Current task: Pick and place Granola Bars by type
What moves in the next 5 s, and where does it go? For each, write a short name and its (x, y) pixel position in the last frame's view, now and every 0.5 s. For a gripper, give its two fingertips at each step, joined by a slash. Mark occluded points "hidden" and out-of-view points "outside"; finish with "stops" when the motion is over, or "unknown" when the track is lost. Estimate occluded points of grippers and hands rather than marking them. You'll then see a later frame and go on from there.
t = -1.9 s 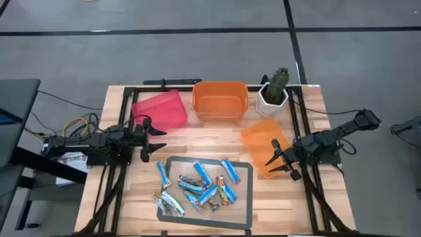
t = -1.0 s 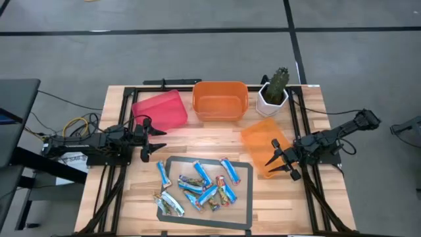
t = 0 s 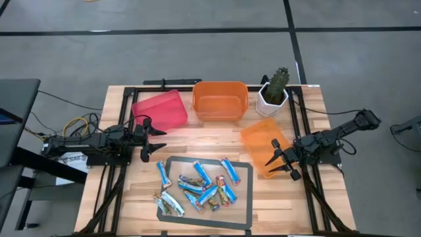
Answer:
robot's left gripper: (167, 135)/(167, 145) (167, 135)/(167, 144) (169, 132)/(170, 142) (185, 149)/(183, 160) (188, 175)/(184, 186) (187, 179)/(183, 189) (191, 180)/(188, 191) (190, 179)/(187, 188) (189, 181)/(188, 187) (190, 179)/(188, 188) (189, 184)/(186, 193)

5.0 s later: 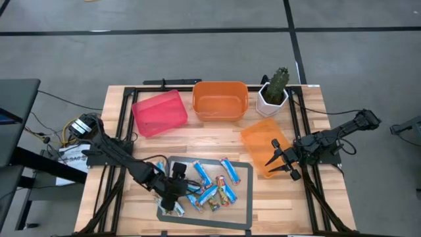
blue granola bar: (191, 187) (191, 187) (190, 187) (190, 187) (190, 187) (190, 187) (192, 179) (195, 168) (192, 153) (180, 131) (168, 109)
robot's left gripper: (189, 184)/(186, 193) (186, 181)/(183, 191) (185, 183)/(182, 192) (184, 184)/(183, 190) (184, 186)/(183, 188) (184, 187)/(184, 187) (187, 188)/(187, 188) (191, 181)/(191, 181) (190, 152)/(190, 152) (188, 142)/(188, 142) (169, 114)/(169, 114)

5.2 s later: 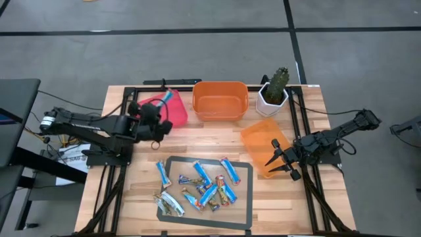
blue granola bar: (163, 100) (158, 107) (153, 114) (150, 118) stops
robot's left gripper: (159, 107)/(159, 107) (144, 106)/(144, 106) (149, 118)/(149, 118) (149, 123)/(149, 123) (148, 122)/(151, 122) (157, 117)/(161, 118) (171, 129)/(173, 133) (175, 151)/(175, 155) (173, 165)/(172, 169) (166, 165)/(163, 169) (165, 167)/(159, 173)

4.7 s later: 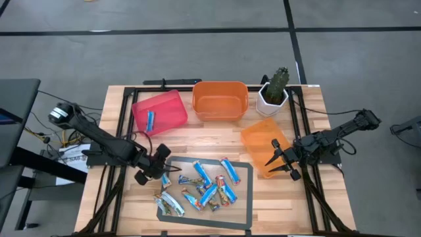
blue granola bar: (164, 174) (164, 174) (164, 174) (164, 174) (165, 174) (172, 167) (182, 154) (187, 144) (192, 134) (221, 133) (248, 132)
robot's left gripper: (166, 166)/(161, 171) (165, 168)/(158, 174) (165, 169)/(160, 173) (164, 171)/(163, 172) (165, 172)/(164, 173) (174, 168)/(174, 168) (188, 148)/(188, 148) (188, 135)/(188, 135) (195, 130)/(195, 130) (225, 131)/(225, 131) (252, 132)/(252, 132)

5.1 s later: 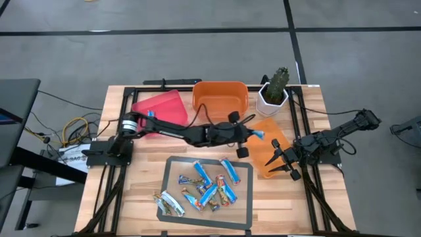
blue granola bar: (253, 132) (254, 131) (254, 131) (254, 133) (256, 136) (258, 138) (259, 142) stops
robot's left gripper: (255, 132)/(255, 132) (258, 130)/(258, 130) (254, 131)/(254, 131) (255, 137)/(255, 137) (257, 135)/(257, 136) (256, 134)/(257, 138) (256, 134)/(257, 138) (258, 138)/(258, 142) (238, 138)/(238, 142) (213, 150)/(213, 154) (194, 165)/(192, 169)

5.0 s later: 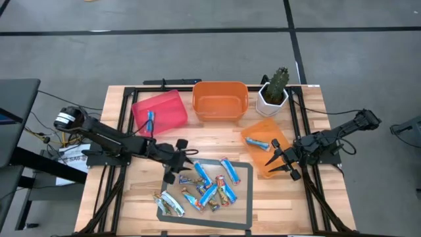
white and blue granola bar: (172, 203) (172, 203) (172, 203) (172, 203) (172, 203) (172, 203) (172, 203) (172, 203) (175, 202) (190, 181) (205, 155)
robot's left gripper: (194, 165)/(192, 169) (180, 176)/(178, 180) (171, 182)/(169, 186) (175, 194)/(171, 198) (175, 194)/(170, 202) (175, 198)/(170, 205) (175, 198)/(171, 204) (173, 201)/(172, 202) (173, 202)/(173, 202) (184, 185)/(184, 185) (205, 154)/(205, 154)

